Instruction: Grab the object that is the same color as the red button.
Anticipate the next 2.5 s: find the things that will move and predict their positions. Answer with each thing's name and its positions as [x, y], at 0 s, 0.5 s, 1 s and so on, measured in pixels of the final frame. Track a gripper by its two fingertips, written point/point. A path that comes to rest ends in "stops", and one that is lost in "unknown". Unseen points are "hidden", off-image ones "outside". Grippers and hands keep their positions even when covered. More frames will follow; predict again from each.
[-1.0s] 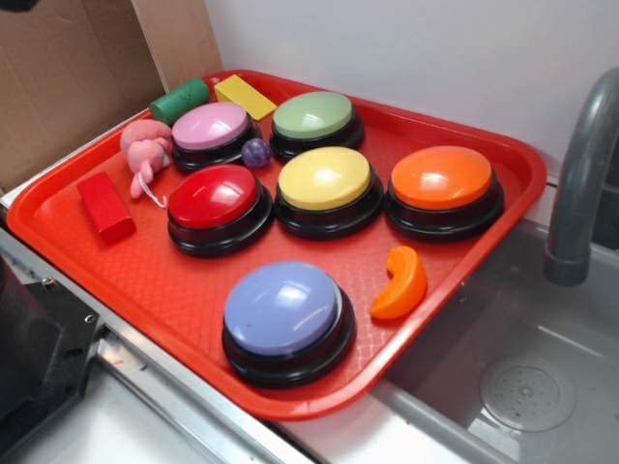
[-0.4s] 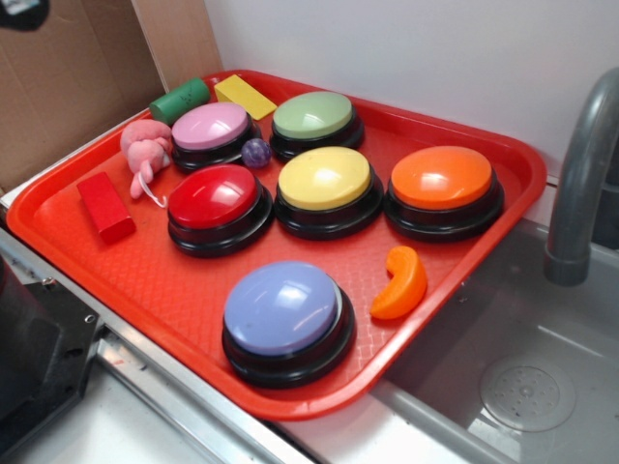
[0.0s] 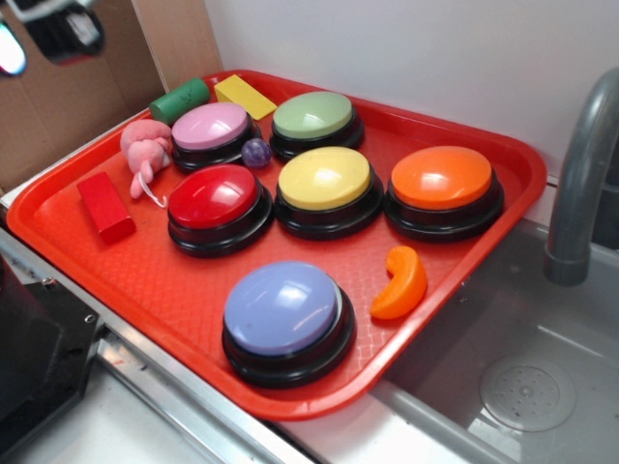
red rectangular block: [106, 207] [106, 207] [106, 207] [107, 207] [108, 205] [106, 177]
robot's right gripper: [22, 78]/[85, 64] [53, 136]/[120, 111] [65, 189]/[132, 163] [85, 217]/[146, 192] [94, 217]/[139, 199] [97, 190]/[144, 178]

